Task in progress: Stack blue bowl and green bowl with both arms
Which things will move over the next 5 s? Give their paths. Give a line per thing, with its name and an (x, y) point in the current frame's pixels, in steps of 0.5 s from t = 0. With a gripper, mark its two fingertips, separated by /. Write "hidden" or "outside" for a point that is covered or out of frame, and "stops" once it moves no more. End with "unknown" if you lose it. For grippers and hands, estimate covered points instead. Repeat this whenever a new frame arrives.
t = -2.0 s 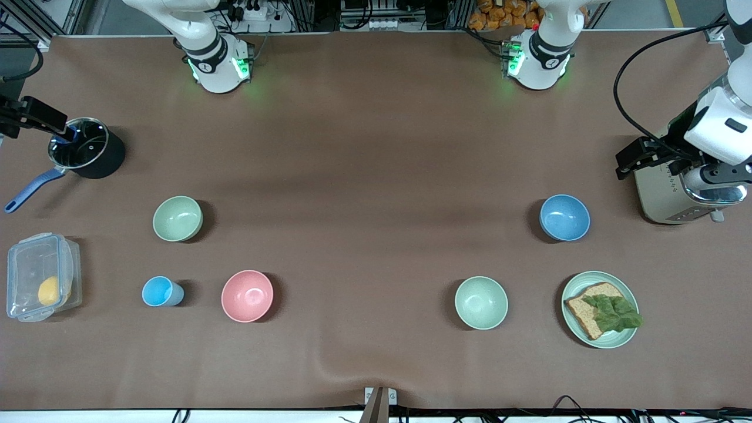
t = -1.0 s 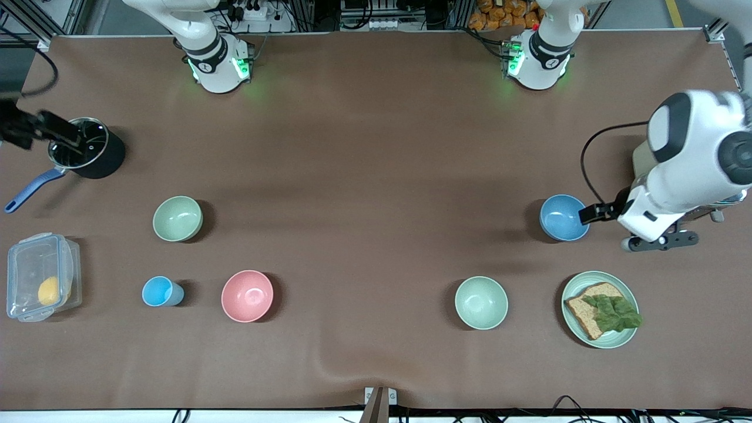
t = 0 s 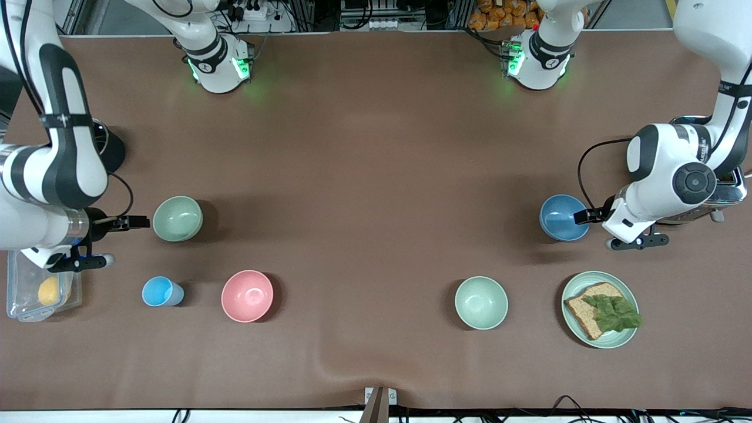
green bowl: (177, 219) (177, 219) (177, 219) (181, 222) (180, 223) (163, 211) (161, 204) (166, 199) (182, 197) (209, 195) (288, 195)
blue bowl: (564, 217) (564, 217) (564, 217) (560, 219) (562, 222) (563, 225) (564, 228) (564, 230) (561, 231) (557, 231) (551, 231)
robot's left gripper: (580, 222)/(612, 218) (576, 222)/(603, 219) (573, 222)/(597, 219) (579, 221)/(584, 220) (581, 221)/(583, 221) (583, 224)/(584, 224) (586, 227)/(587, 226) (585, 227)/(587, 227) (583, 228)/(585, 228) (579, 229)/(581, 229) (571, 228)/(573, 228)
robot's right gripper: (113, 228)/(147, 224) (134, 230)/(163, 225) (153, 230)/(176, 225) (165, 227)/(168, 226) (165, 228)/(166, 228) (147, 220)/(148, 220) (143, 211)/(145, 210) (144, 211)/(145, 210) (152, 210)/(153, 209) (182, 204)/(183, 203) (243, 197)/(244, 196)

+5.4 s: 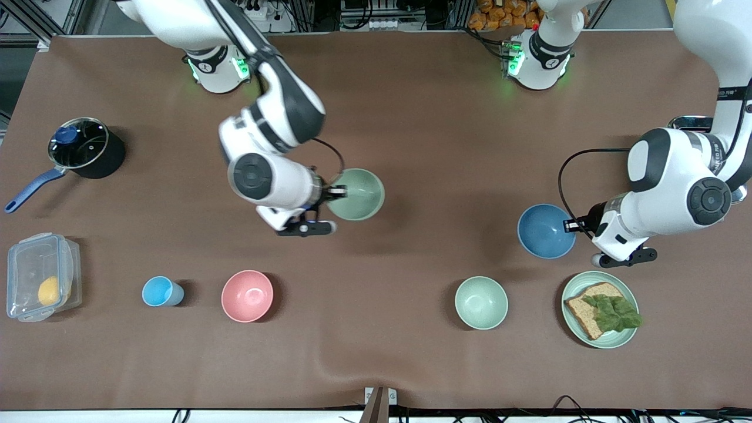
green bowl: (355, 195) (383, 209) (392, 219) stops
blue bowl: (546, 231) (541, 231) (525, 231) (502, 232) (479, 232) (456, 232) (439, 231) (425, 230) (411, 229) (406, 228) (403, 224)
robot's left gripper: (568, 228)/(570, 228) (562, 227)/(564, 227) (551, 226)/(553, 225) (521, 225)/(523, 225) (490, 222)/(492, 221) (477, 220)/(478, 219) (457, 219)/(459, 218) (446, 218)/(448, 217) (428, 215)/(430, 214) (423, 215)/(425, 214) (420, 210)/(422, 209)
robot's right gripper: (331, 196)/(332, 196) (366, 208)/(367, 208) (374, 217)/(377, 217) (359, 220)/(384, 224) (302, 224)/(334, 228) (254, 224)/(285, 230) (302, 238)/(327, 254) (339, 235)/(360, 255) (349, 231)/(368, 253) (359, 231)/(375, 255) (354, 236)/(368, 261)

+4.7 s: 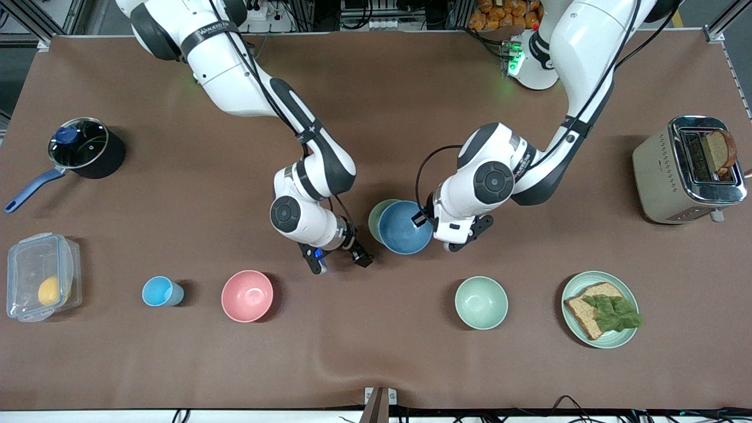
robot's left gripper: (423, 214)/(424, 213) (413, 206)/(414, 205) (413, 207)/(414, 206) (412, 210)/(413, 209) (411, 213)/(413, 212) (404, 222)/(418, 211) (460, 236)/(488, 216) (561, 209)/(602, 194) (585, 188)/(630, 174) (616, 161)/(664, 151) (614, 142)/(665, 139)
robot's right gripper: (356, 234)/(371, 258) (354, 236)/(368, 261) (351, 238)/(365, 263) (352, 237)/(366, 263) (354, 236)/(368, 261) (357, 233)/(372, 258) (360, 231)/(375, 256) (350, 236)/(367, 260) (301, 237)/(325, 256) (191, 225)/(222, 231) (87, 189)/(126, 188)

